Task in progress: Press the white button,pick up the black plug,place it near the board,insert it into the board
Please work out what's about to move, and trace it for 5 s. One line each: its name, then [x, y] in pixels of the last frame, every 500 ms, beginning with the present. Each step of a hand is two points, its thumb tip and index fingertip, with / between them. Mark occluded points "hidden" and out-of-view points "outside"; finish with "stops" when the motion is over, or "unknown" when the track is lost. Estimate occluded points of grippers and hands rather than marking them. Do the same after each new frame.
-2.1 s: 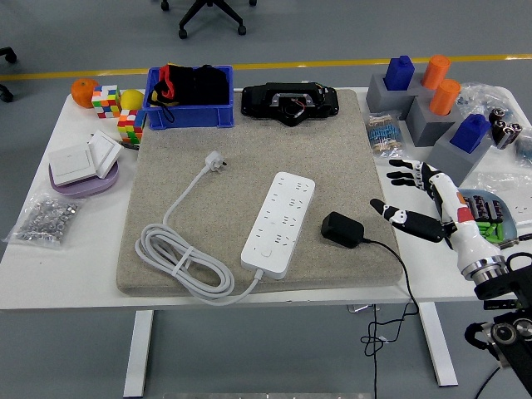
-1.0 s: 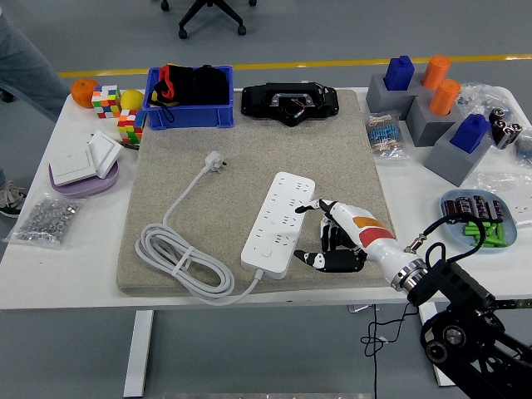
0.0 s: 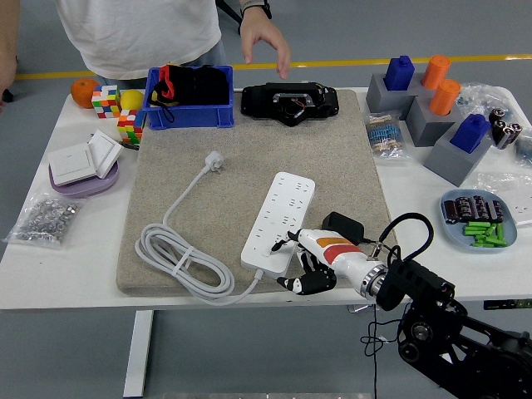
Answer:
white and black robot hand: [278, 280]/[272, 250] [268, 279]/[262, 251] [270, 280]/[263, 254] [273, 279]/[265, 254] [269, 265]/[264, 239] [282, 240]/[280, 210] [299, 233]/[301, 197] [316, 237]/[320, 198] [328, 242]/[333, 205] [333, 244]/[337, 212] [334, 240]/[339, 213]
human hand on the left: [12, 83]/[2, 106] [63, 13]/[60, 16] [105, 10]/[100, 12] [95, 21]/[91, 24] [91, 23]/[86, 25] [119, 89]/[116, 102] [194, 181]/[197, 201] [243, 232]/[251, 252] [241, 229]/[252, 252] stops
human hand on the right: [248, 62]/[280, 72] [269, 177]/[322, 190] [269, 185]/[318, 195] [269, 185]/[318, 195] [269, 185]/[318, 195] [302, 105]/[331, 108] [301, 72]/[319, 70] [278, 90]/[299, 90] stops

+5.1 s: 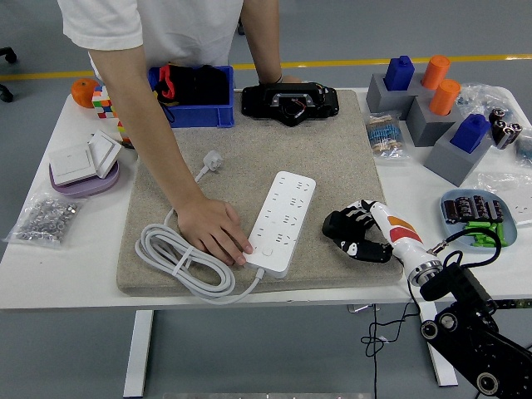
black plug adapter: [343, 228] [327, 211] [301, 205] [293, 210] [296, 215] [299, 216] stops
white and black robot hand: [334, 239]/[339, 213] [318, 223]/[324, 195] [292, 219]/[299, 188] [284, 223]/[290, 192] [288, 227]/[294, 198] [291, 229]/[296, 199] [295, 228]/[301, 199] [296, 228]/[302, 199] [294, 230]/[300, 201] stops

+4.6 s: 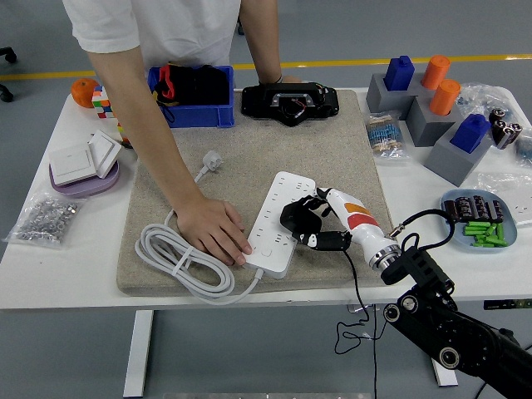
white and black robot hand: [293, 234]/[298, 203] [298, 233]/[301, 199] [297, 231]/[299, 199] [298, 233]/[299, 200] [298, 235]/[298, 203] [298, 235]/[298, 203] [296, 233]/[298, 195] [289, 229]/[295, 185] [291, 227]/[300, 182] [303, 232]/[312, 192] [301, 240]/[307, 204]
human hand on the right: [278, 90]/[299, 90] [278, 90]/[299, 90] [278, 90]/[299, 90] [278, 90]/[299, 90] [278, 90]/[299, 90] [278, 90]/[299, 90] [266, 164]/[324, 180] [295, 114]/[334, 121] [298, 86]/[323, 88] [275, 90]/[297, 90] [273, 90]/[294, 90]

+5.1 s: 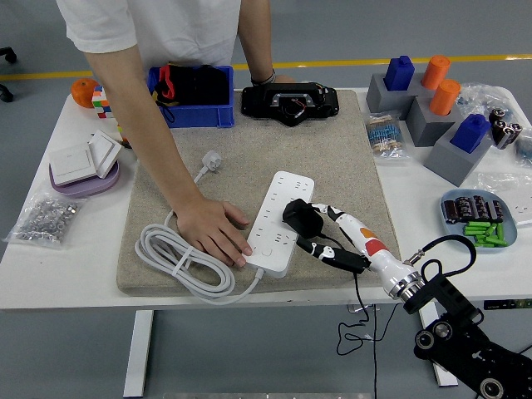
black plug adapter: [303, 218] [303, 217] [297, 217] [295, 218] [290, 218] [285, 219] [288, 217] [292, 216] stops
white power strip: [278, 224] [278, 224] [275, 224] [275, 224] [273, 224] [268, 225] [271, 225] stops
white and black robot hand: [298, 241]/[304, 205] [288, 242]/[295, 205] [274, 239]/[280, 203] [269, 239]/[274, 203] [258, 239]/[263, 204] [252, 245]/[255, 209] [252, 239]/[256, 203] [259, 230]/[263, 193] [270, 221]/[276, 185] [279, 209]/[286, 170] [283, 214]/[288, 175]
human hand on the left: [249, 224]/[251, 254] [250, 220]/[250, 254] [252, 221]/[249, 254] [251, 224]/[249, 254] [249, 224]/[247, 254] [244, 225]/[242, 255] [246, 224]/[245, 254] [249, 224]/[246, 253] [249, 224]/[247, 253] [249, 224]/[247, 253] [224, 194]/[216, 226]

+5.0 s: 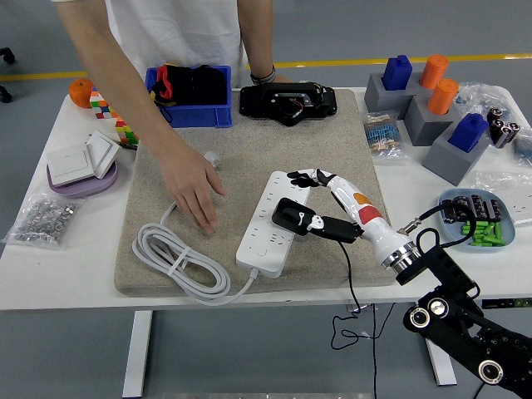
white and black robot hand: [283, 214]/[288, 175] [278, 229]/[281, 195] [291, 220]/[303, 172] [323, 198]/[342, 144] [378, 174]/[400, 141] [418, 170]/[446, 149] [459, 159]/[497, 123] [497, 148]/[527, 116] [519, 143]/[530, 112] [529, 140]/[530, 111] outside
human hand on the right: [271, 90]/[293, 90] [228, 39]/[245, 40] [102, 65]/[102, 70] [27, 80]/[17, 88] outside outside outside outside outside outside outside

